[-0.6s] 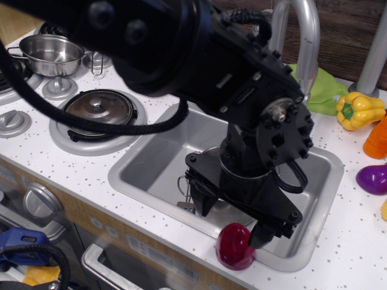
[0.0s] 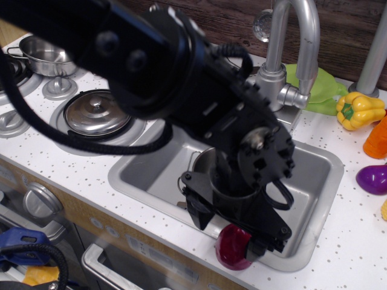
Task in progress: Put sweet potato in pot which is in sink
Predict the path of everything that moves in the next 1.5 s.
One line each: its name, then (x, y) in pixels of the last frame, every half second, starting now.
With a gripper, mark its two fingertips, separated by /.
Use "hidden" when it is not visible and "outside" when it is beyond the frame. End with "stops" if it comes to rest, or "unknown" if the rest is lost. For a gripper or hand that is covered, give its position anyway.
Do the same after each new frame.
dark red sweet potato: (236, 246) (229, 240) (217, 196) (207, 162)
black gripper: (201, 228)/(250, 260) (201, 235)/(246, 264) (194, 195)/(230, 222) (189, 163)/(216, 189)

